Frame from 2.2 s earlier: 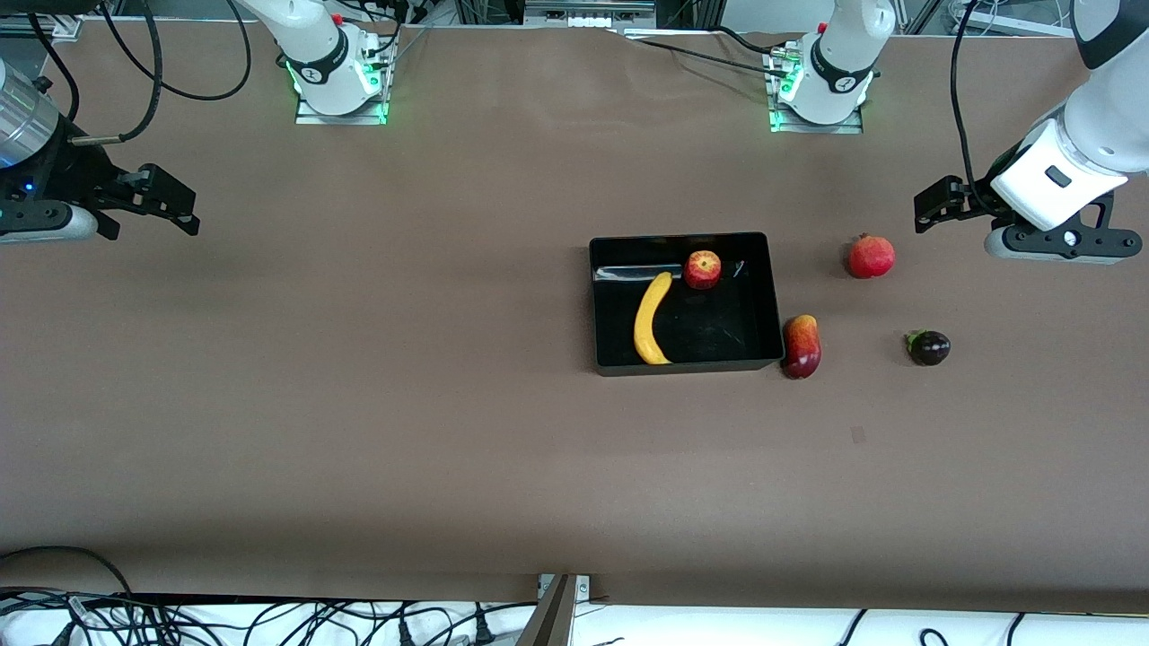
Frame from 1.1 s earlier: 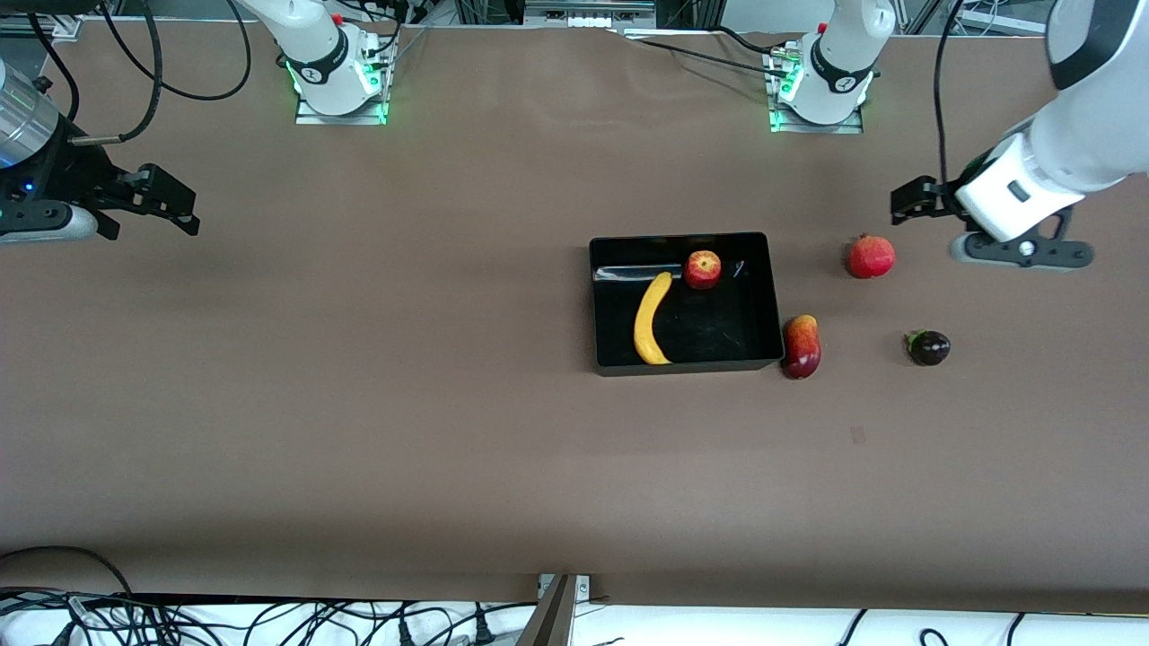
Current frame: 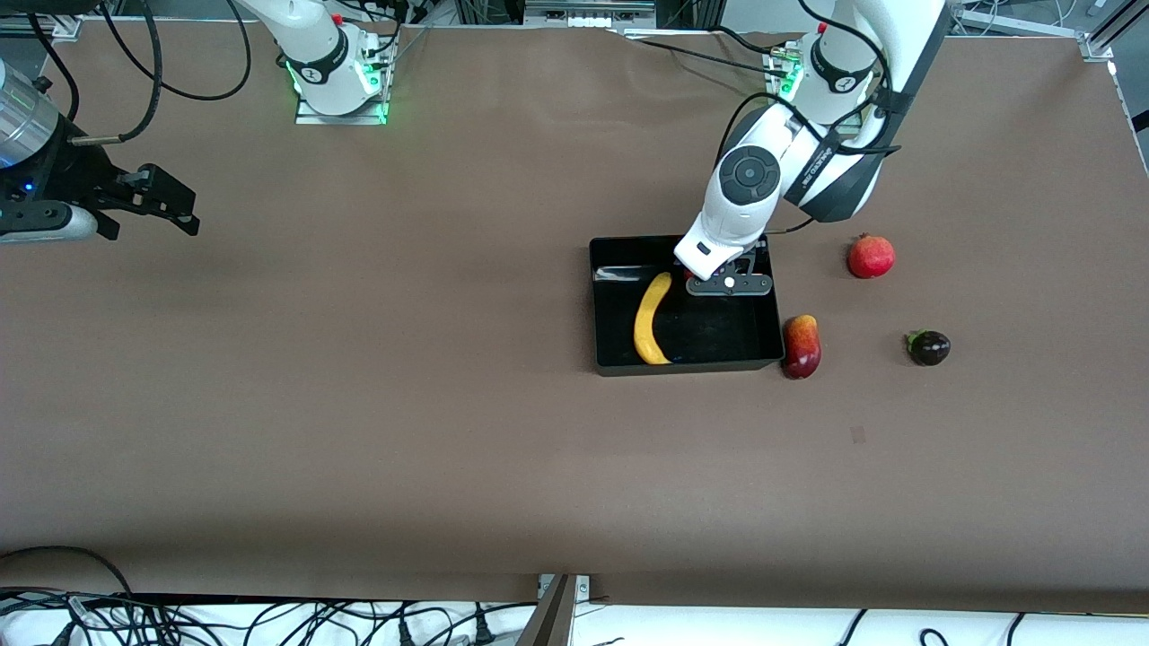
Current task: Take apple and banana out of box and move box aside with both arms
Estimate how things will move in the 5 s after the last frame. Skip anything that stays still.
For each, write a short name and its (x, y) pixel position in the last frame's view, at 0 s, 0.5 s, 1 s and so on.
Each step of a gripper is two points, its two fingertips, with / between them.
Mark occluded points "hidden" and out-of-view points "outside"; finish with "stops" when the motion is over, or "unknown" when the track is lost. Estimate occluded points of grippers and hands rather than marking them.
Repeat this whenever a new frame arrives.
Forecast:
small red apple: (702, 269) hidden hidden hidden (844, 284) (848, 292) (853, 303) (833, 307) stops
robot's left gripper: (689, 266)/(739, 265) (683, 273)/(730, 272) (689, 276)/(720, 276) (726, 280)/(763, 277) (817, 293)/(856, 297) (827, 295)/(865, 300) (836, 309)/(871, 315) (819, 310)/(851, 317) (823, 309)/(854, 315) (825, 308)/(871, 317) (848, 294)/(902, 305)

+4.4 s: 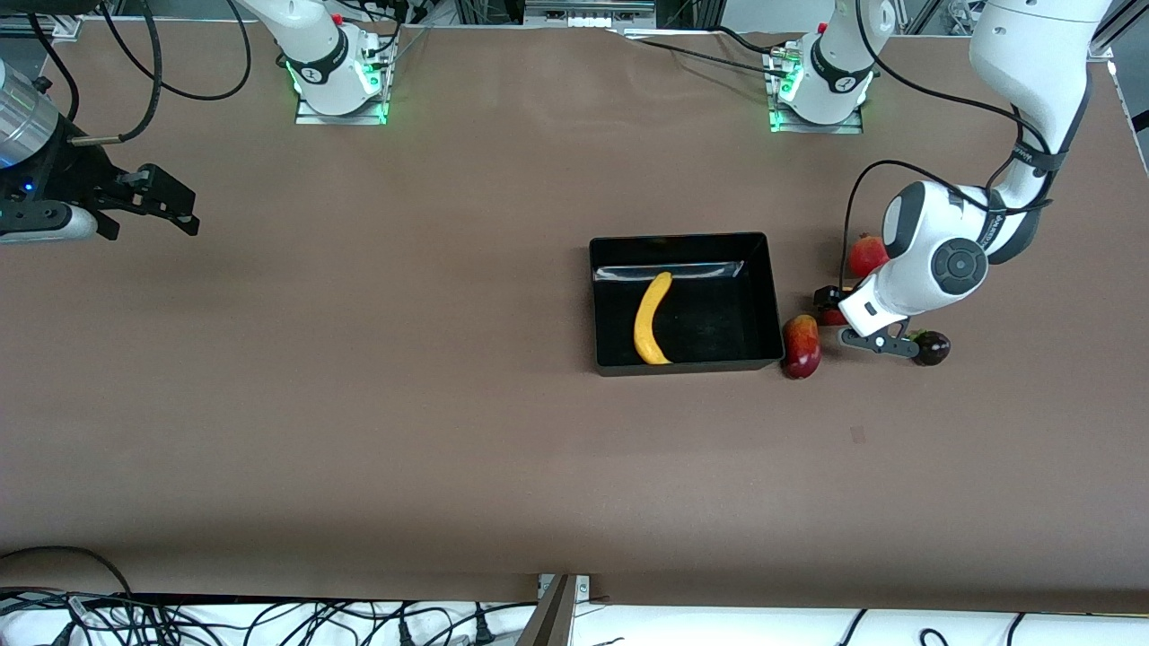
yellow banana: (650, 319) (650, 319) (650, 319) (650, 319) (650, 319) (650, 319) (651, 319) (654, 318) (658, 318) (665, 318) (742, 321)
robot's left gripper: (823, 308)/(867, 317) (848, 296)/(900, 307) (842, 286)/(899, 298) (790, 277)/(848, 286) (732, 274)/(790, 280) (651, 288)/(704, 296) (625, 296)/(672, 304) (621, 300)/(667, 307) (633, 300)/(651, 303) (639, 303)/(656, 305) (717, 304)/(737, 306)

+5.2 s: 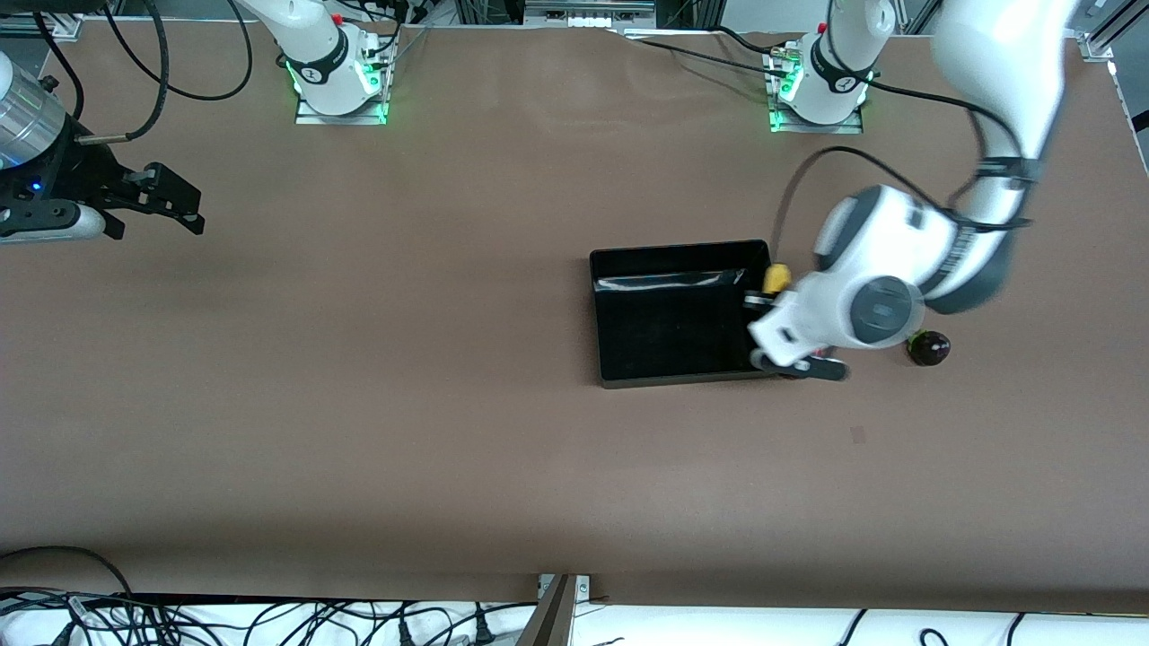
yellow banana: (783, 321) (873, 346) (873, 376) (873, 397) stops
black box: (688, 314) (688, 314) (688, 314) (688, 314) (688, 314) (688, 314) (688, 314) (678, 327) (668, 341) (603, 353) (471, 354)
robot's left gripper: (764, 304)/(784, 307) (863, 325)/(882, 333) (883, 366)/(898, 378) (871, 366)/(885, 378) (859, 359)/(896, 392) (903, 301)/(961, 330) (910, 264)/(981, 272) (952, 235)/(1027, 235) (940, 233)/(1012, 235) stops
robot's right gripper: (125, 233)/(198, 228) (128, 232)/(200, 228) (155, 245)/(226, 238) (270, 278)/(333, 263) (428, 292)/(487, 287) (536, 303)/(589, 306) (576, 292)/(625, 295) (590, 300)/(618, 300) (591, 314)/(593, 314) (513, 335)/(516, 335) (361, 348)/(364, 348)

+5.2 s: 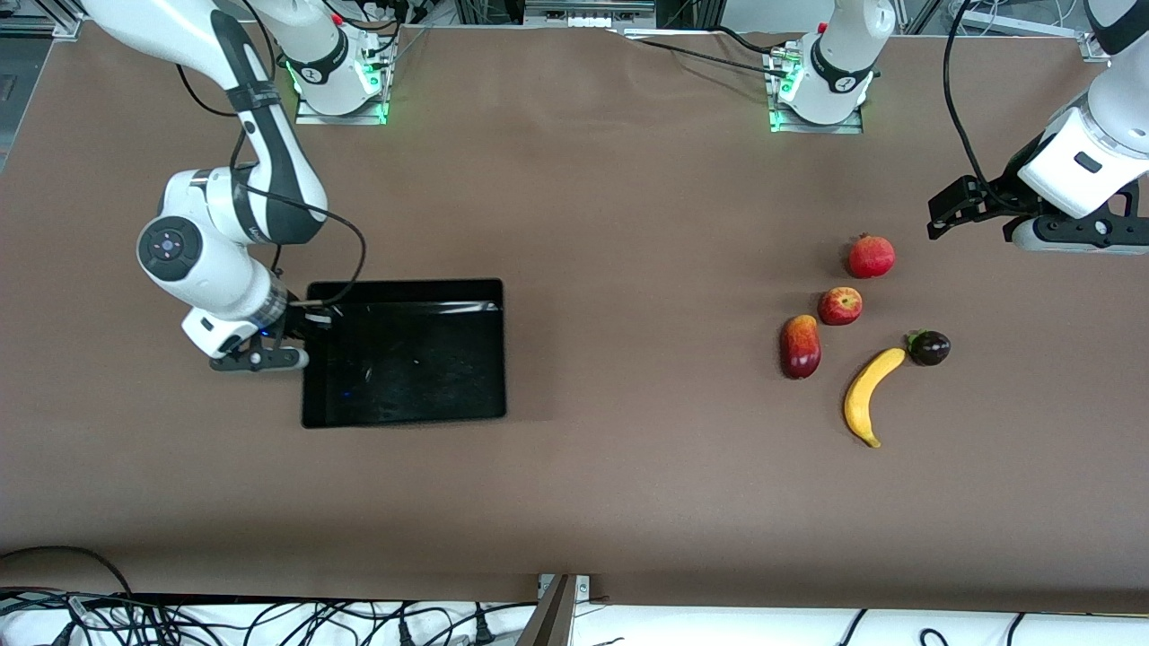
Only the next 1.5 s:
black box: (404, 352) (377, 335) stops
robot's right gripper: (313, 339)/(315, 339) (295, 322)/(297, 322) (291, 319)/(306, 318) (238, 320)/(294, 314)

